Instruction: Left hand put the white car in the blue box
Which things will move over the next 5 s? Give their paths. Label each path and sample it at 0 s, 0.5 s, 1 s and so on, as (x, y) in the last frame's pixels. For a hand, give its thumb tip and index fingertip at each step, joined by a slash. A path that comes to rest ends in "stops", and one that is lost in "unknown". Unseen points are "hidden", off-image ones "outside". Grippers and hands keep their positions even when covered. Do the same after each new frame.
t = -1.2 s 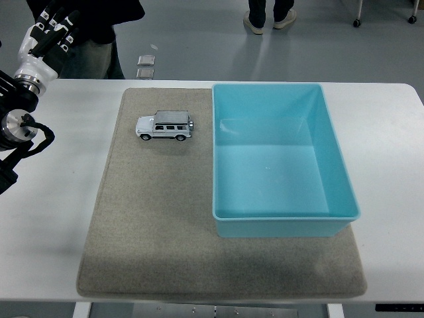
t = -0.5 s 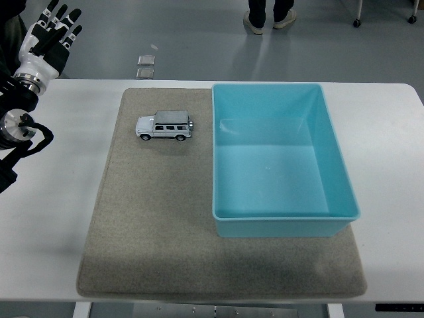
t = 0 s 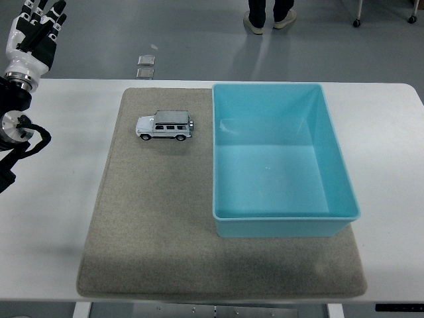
left robot hand: (64, 2)/(34, 0) (67, 3)/(36, 0) (78, 6)/(43, 0) (101, 20)/(75, 0) (145, 72)/(139, 19) (158, 117)/(168, 60) (163, 129)/(175, 81) (170, 137)/(183, 95) (174, 139)/(186, 101) (174, 138)/(186, 105) (175, 140)/(186, 112)

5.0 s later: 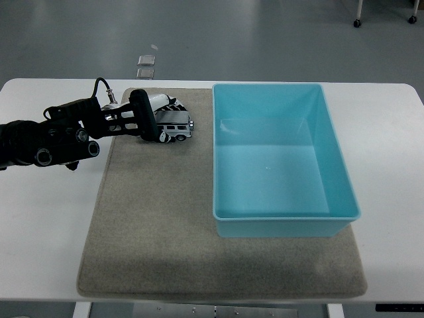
white toy car: (164, 125) (164, 126) (157, 94) (188, 47) (259, 110) (275, 147) (274, 163) stops
left robot hand: (175, 140)/(186, 112) (174, 138)/(182, 114) (167, 107)/(173, 81) (199, 63)/(208, 30) (265, 126)/(281, 98) (276, 164)/(302, 131) (273, 159)/(299, 115) (278, 58)/(270, 1) outside (96, 14)/(72, 5) (90, 28)/(70, 18)

